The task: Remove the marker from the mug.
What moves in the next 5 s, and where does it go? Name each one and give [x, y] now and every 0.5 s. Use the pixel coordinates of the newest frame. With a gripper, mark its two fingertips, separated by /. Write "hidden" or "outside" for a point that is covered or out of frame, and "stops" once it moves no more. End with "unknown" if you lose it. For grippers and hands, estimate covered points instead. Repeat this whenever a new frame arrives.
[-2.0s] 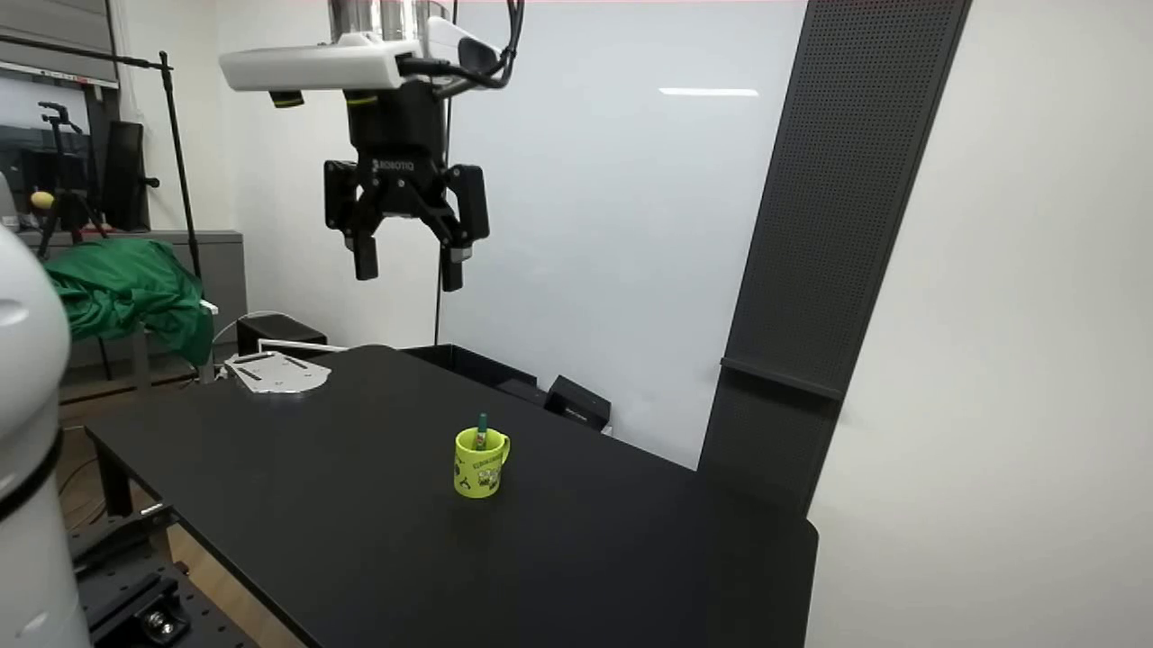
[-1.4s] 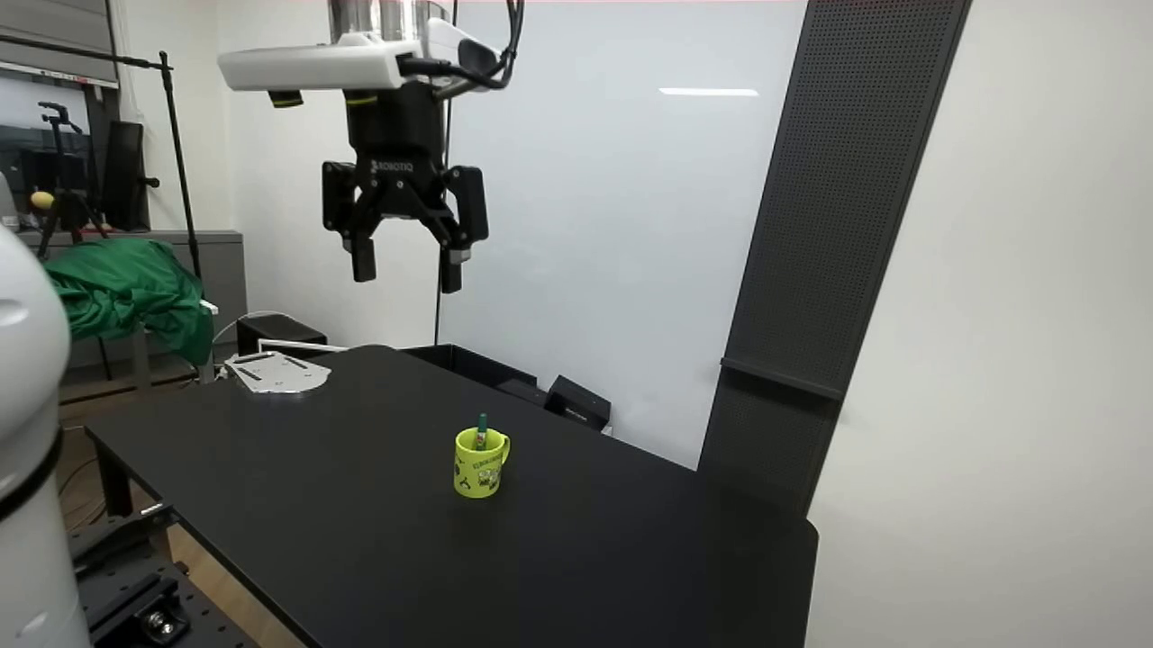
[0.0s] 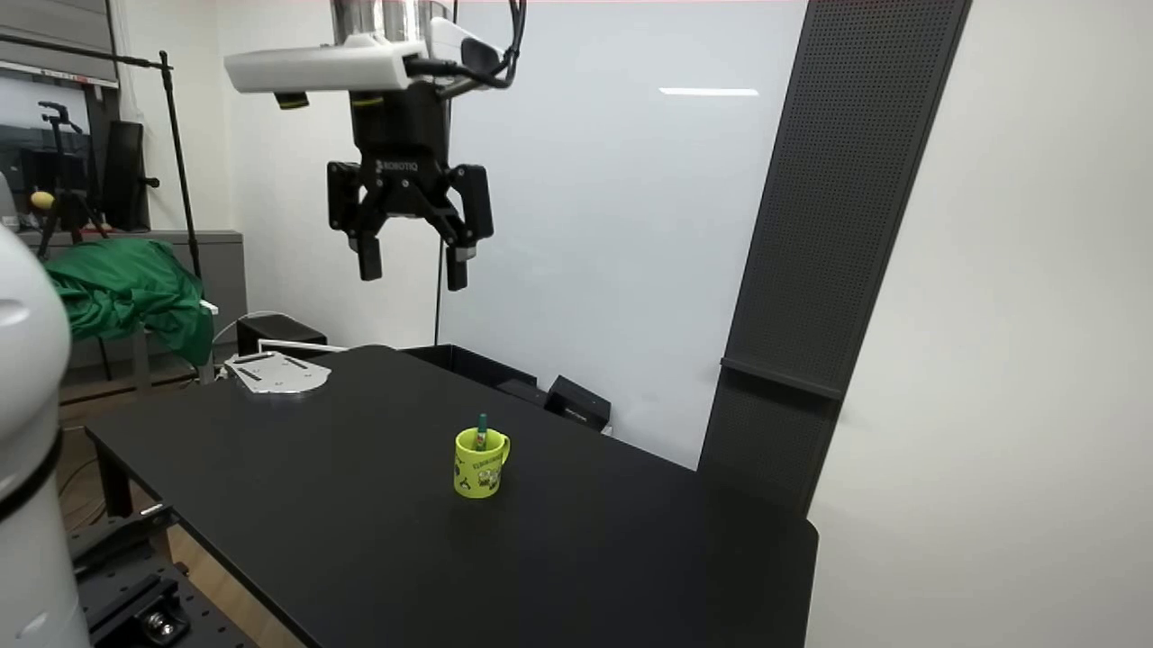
gripper: [458, 285]/[379, 277] [524, 280]/[459, 276] [560, 263]/[505, 263] [566, 246]/[515, 252] [543, 271]/[495, 277] [535, 298]/[489, 302] [534, 308]/[489, 311] [533, 313]/[487, 316] [527, 340]/[482, 340] [524, 356]/[479, 355] [513, 371]/[468, 369]

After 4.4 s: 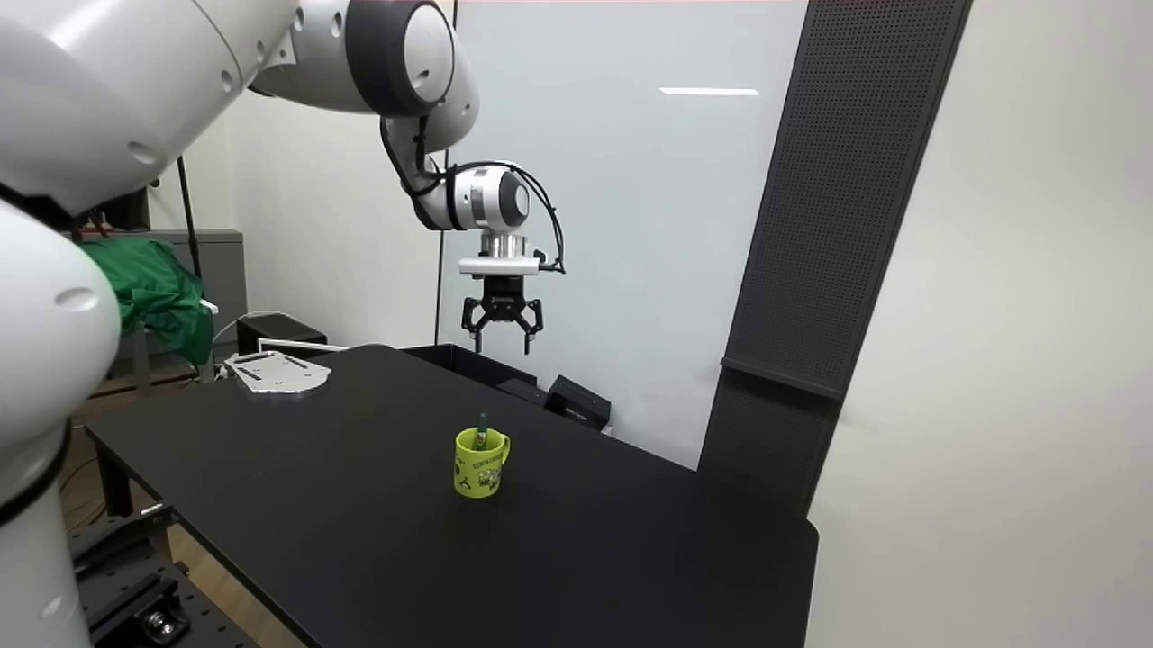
gripper: [525, 353]/[480, 352] [515, 368]/[470, 367] [506, 380]/[461, 378] [506, 388]/[461, 386] [506, 389]/[461, 387] [507, 389]/[461, 387] [505, 391]/[459, 389] [503, 400]/[458, 398] [499, 410]/[458, 408] [490, 419]/[463, 418] [480, 425]/[471, 424]

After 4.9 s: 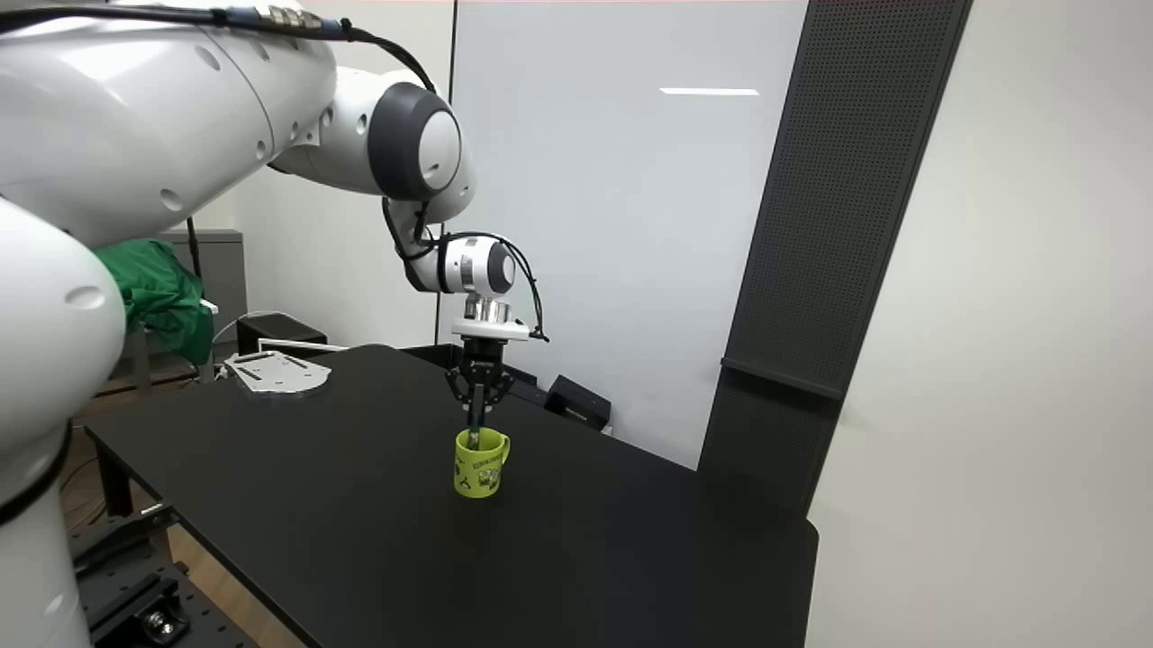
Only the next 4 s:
green marker: [474, 450] [475, 443] [488, 416] [507, 407] [531, 437] [539, 494] [543, 532] [558, 553] [555, 551]
gripper: [480, 425]/[471, 424] [483, 420]/[473, 419] [494, 393]/[485, 392] [513, 383]/[503, 382] [540, 414]/[530, 412] [552, 468]/[541, 465] [557, 504]/[547, 500] [589, 498]/[556, 488] [625, 455]/[579, 446]

